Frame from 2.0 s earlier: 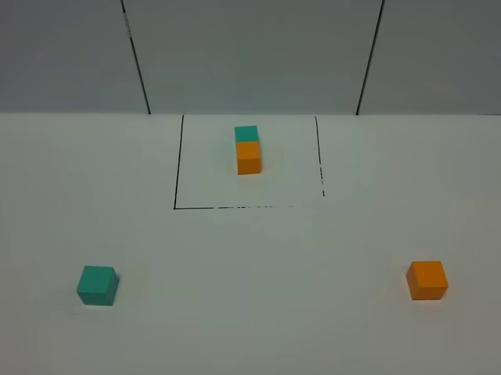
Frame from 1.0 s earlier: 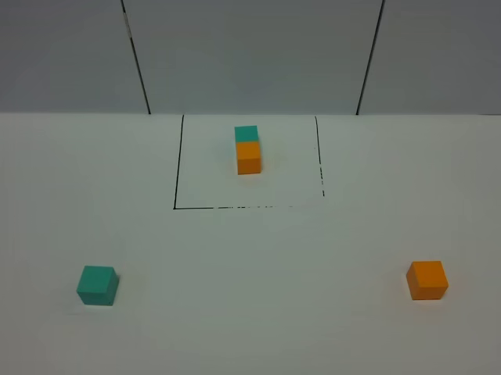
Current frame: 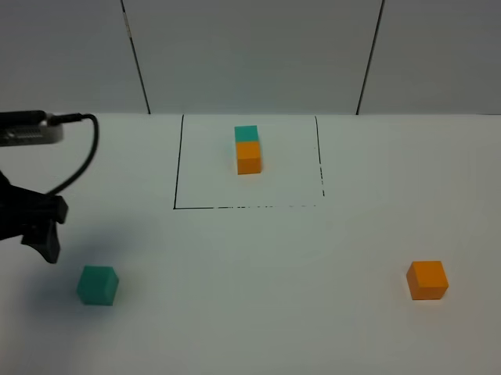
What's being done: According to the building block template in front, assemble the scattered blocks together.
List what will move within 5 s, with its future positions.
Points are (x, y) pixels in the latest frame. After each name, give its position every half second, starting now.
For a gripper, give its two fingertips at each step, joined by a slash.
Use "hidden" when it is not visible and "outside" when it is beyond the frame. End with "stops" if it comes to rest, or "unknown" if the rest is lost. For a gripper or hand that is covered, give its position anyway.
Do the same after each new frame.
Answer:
teal cube: (98, 285) (98, 285) (98, 285) (98, 285) (98, 285) (97, 285) (81, 271) (90, 249) (153, 238) (206, 241) (226, 247)
left gripper: (0, 258)/(54, 262) (21, 276)/(81, 280) (42, 295)/(107, 298) (52, 299)/(115, 304) (62, 304)/(122, 309) (72, 307)/(119, 311) (61, 291)/(93, 298) (75, 260)/(94, 279) (150, 236)/(142, 269) (202, 236)/(195, 269) (220, 242)/(214, 275)

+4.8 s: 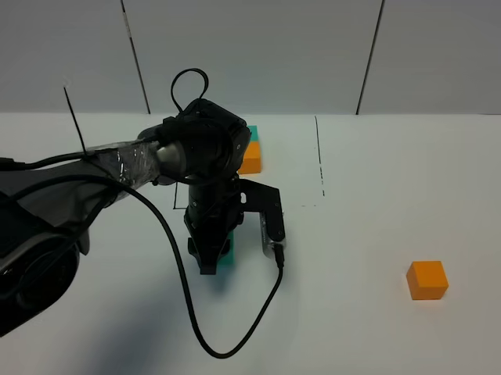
teal cube: (219, 246) (233, 248) (238, 252) (237, 255) (241, 253) (246, 251) stops
left gripper: (214, 241)/(208, 273) (227, 243)/(221, 276) (232, 247)/(226, 280) (231, 250)/(225, 284) (234, 249)/(229, 283) (238, 248)/(233, 282) (241, 236)/(236, 283) (230, 218)/(221, 273) (124, 167)/(155, 209) (38, 127)/(103, 157) outside

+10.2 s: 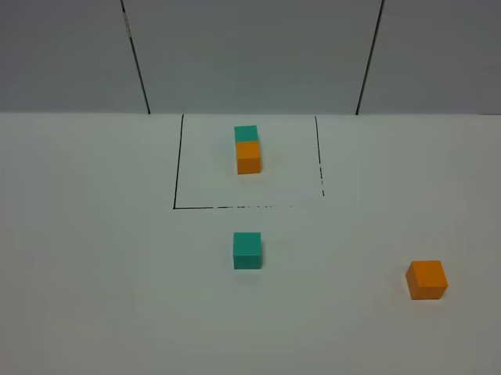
orange cube: (427, 280) (427, 280) (427, 280) (427, 280) (427, 280) (427, 280) (427, 280) (428, 280) (386, 243) (351, 228) (325, 229)
right gripper: outside (446, 278)/(499, 278) (429, 281)/(489, 279) (407, 285)/(474, 281) (386, 289)/(460, 282) (393, 293)/(456, 288) (400, 298)/(453, 293) (410, 299)/(446, 296) (375, 275)/(397, 253) (348, 264)/(359, 232) (331, 263)/(332, 229)

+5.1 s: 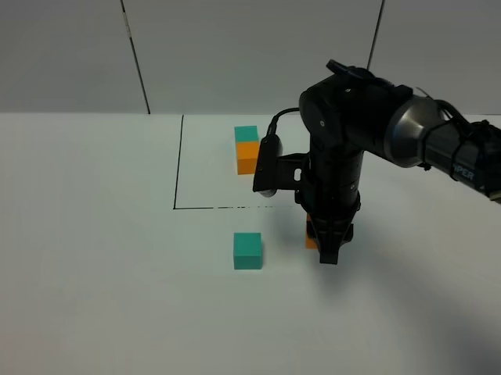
orange cube: (321, 230) (296, 242) (287, 243) (283, 245) (280, 249) (277, 251) (276, 251) stops
right gripper: (329, 262)/(327, 228) (300, 270)/(300, 236) (292, 272)/(292, 238) (290, 274)/(289, 240) (287, 279)/(287, 245) (284, 280)/(284, 246) (282, 280)/(283, 246) (278, 275)/(280, 236) (281, 236)/(309, 193) (294, 169)/(364, 141) (322, 180)/(370, 145)

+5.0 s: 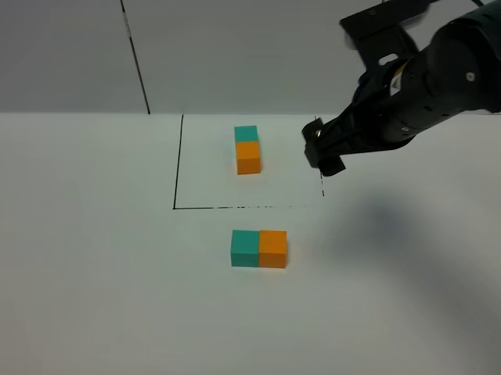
teal cube: (245, 248) (245, 248) (245, 248) (245, 248) (246, 243) (247, 238) (248, 234) hidden hidden hidden hidden
orange cube: (273, 249) (273, 249) (273, 249) (273, 249) (273, 248) (274, 248) (273, 247) (266, 254) (260, 261) (253, 266) (250, 270)
right gripper: (327, 175)/(377, 141) (269, 237)/(292, 191) (248, 275)/(264, 222) (252, 282)/(261, 230) (249, 274)/(261, 230) (247, 266)/(261, 230) (244, 259)/(262, 232) (243, 263)/(267, 246) (241, 266)/(271, 260) (236, 270)/(270, 268) (219, 273)/(280, 270)

